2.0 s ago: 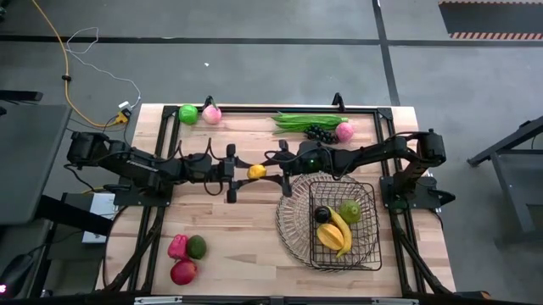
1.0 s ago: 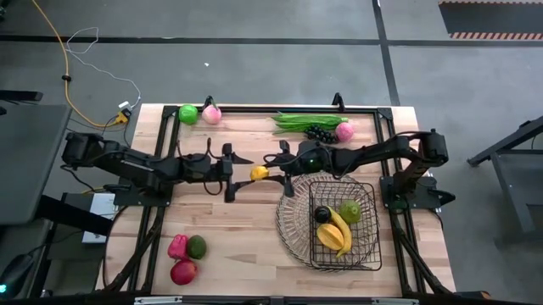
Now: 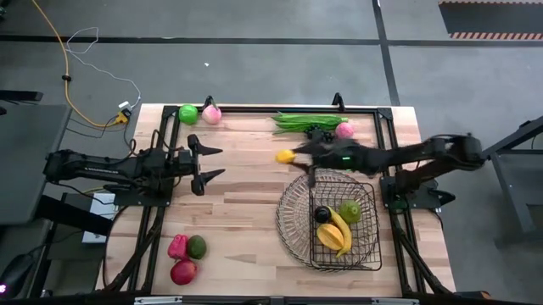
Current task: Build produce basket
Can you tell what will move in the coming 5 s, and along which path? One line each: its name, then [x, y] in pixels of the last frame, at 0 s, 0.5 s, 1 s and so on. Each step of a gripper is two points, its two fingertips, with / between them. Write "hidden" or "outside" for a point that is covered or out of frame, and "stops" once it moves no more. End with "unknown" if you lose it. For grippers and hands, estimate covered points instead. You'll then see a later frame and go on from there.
yellow lemon: [286, 156] [305, 158] [309, 158] [320, 209] [352, 240] [350, 247] [356, 252] [360, 254] stops
robot's right gripper: [288, 162]/[289, 153] [312, 164]/[312, 155] [312, 165]/[312, 155] [325, 212]/[322, 204] [355, 239]/[359, 233] [351, 251]/[356, 245] [355, 251]/[360, 244] [356, 255]/[366, 239] [331, 192]/[339, 173] [308, 161]/[310, 141] [304, 163]/[306, 143]

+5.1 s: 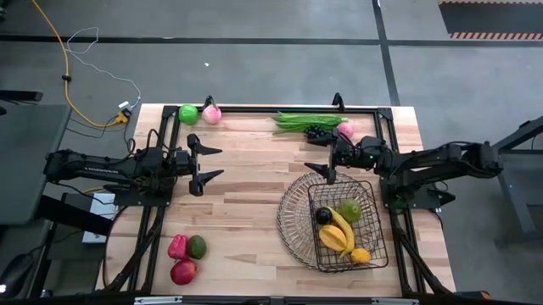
pink peach with leaf: [212, 114] [212, 114] [212, 114] [212, 114] [212, 114] [212, 114] [212, 114] [213, 113] [224, 113] [238, 156] [233, 162]
robot's left gripper: [222, 152]/[224, 170] [222, 152]/[224, 170] [220, 140]/[227, 156] [209, 117]/[223, 128] [210, 104]/[224, 115] [205, 109]/[219, 117] [204, 111]/[219, 117] [205, 112]/[216, 118] [223, 109]/[233, 116] [234, 152]/[234, 166] [231, 156]/[230, 171]

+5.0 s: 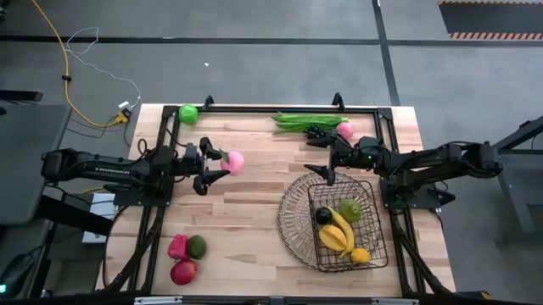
pink peach with leaf: [232, 163] [232, 160] [238, 159] [247, 164] [253, 166] [269, 162] [285, 158] [303, 156] [307, 158] [313, 169] [327, 195]
robot's left gripper: [231, 156]/[230, 171] [231, 155]/[230, 170] [236, 153]/[237, 167] [247, 158]/[247, 172] [251, 159]/[252, 174] [251, 158]/[252, 175] [241, 157]/[241, 175] [228, 153]/[229, 172] stops
robot's right gripper: [304, 165]/[306, 144] [304, 164]/[306, 144] [273, 170]/[273, 149] [254, 178]/[253, 156] [254, 179]/[253, 157] [254, 177]/[253, 160] [268, 173]/[269, 156] [307, 166]/[308, 147] [308, 168]/[309, 149] [308, 168]/[309, 149] [305, 187]/[302, 168]

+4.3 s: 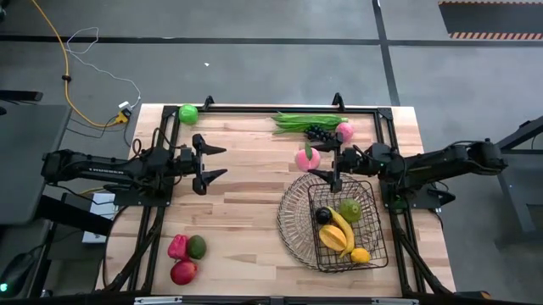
pink peach with leaf: [307, 158] [321, 185] [336, 211] [346, 234] [341, 241] [336, 248] [334, 251] stops
robot's right gripper: [308, 168]/[309, 149] [308, 168]/[308, 150] [325, 217]/[325, 199] [343, 244]/[349, 230] [335, 252]/[342, 237] [331, 256]/[338, 238] [335, 249]/[343, 230] [324, 197]/[330, 178] [313, 169]/[312, 147] [304, 168]/[304, 147] [302, 161]/[305, 141]

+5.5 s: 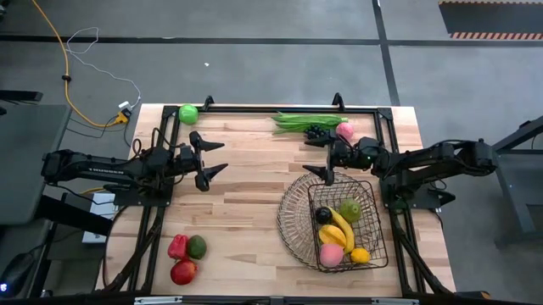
robot's left gripper: [225, 145]/[228, 164] [226, 145]/[230, 164] [204, 123]/[219, 131] [181, 115]/[198, 115] [180, 113]/[196, 110] [180, 116]/[195, 110] [179, 124]/[191, 114] [181, 128]/[192, 119] [181, 129]/[186, 125] [191, 133]/[194, 131] [204, 117]/[204, 117]

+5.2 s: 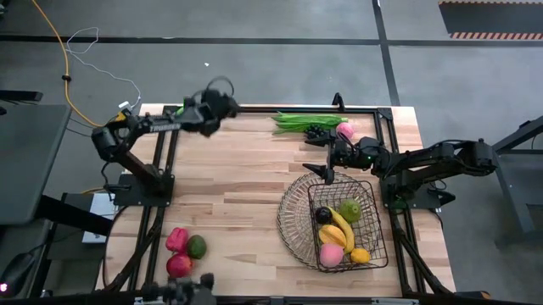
bright green apple: [186, 116] [186, 116] [186, 116] [186, 116] [186, 121] [186, 134] [194, 163] [214, 214] [234, 265] [243, 283] [246, 280]
red pomegranate: [179, 265] [179, 265] hidden hidden hidden hidden [165, 265] stops
robot's left gripper: [210, 98]/[210, 98] [198, 102]/[198, 102] [191, 102]/[191, 102] [181, 104]/[181, 104] [181, 105]/[181, 105] [184, 115]/[184, 115] [201, 129]/[201, 129] [223, 118]/[223, 118] [233, 155]/[233, 155] [237, 178]/[237, 178] [241, 179]/[241, 179]

